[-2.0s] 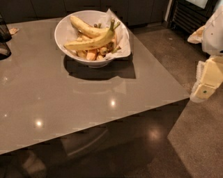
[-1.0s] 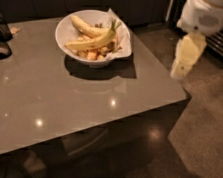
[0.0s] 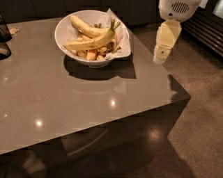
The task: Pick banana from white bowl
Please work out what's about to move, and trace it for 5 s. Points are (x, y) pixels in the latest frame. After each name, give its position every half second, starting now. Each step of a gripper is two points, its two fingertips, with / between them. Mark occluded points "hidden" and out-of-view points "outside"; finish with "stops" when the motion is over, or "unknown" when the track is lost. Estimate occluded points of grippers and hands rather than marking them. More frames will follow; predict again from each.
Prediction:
robot gripper: (158, 62)/(164, 15) (143, 51)/(148, 9) (127, 39)/(132, 4) (112, 32)/(116, 1) (98, 31)/(101, 1) (97, 37)/(99, 7) (98, 44)/(99, 14) (96, 46)/(96, 17) (94, 48)/(94, 20) (93, 49)/(92, 22) (94, 51)/(92, 24)

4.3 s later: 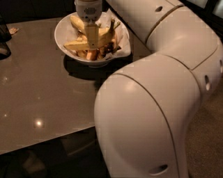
robot gripper: (93, 49)/(92, 22) (93, 50)/(92, 24) (94, 52)/(93, 26) (94, 51)/(93, 32) (95, 49)/(94, 37) (96, 49)/(95, 38) (98, 48)/(97, 38) (99, 49)/(99, 38) (99, 52)/(98, 41) (94, 49)/(94, 37) (92, 53)/(92, 40)

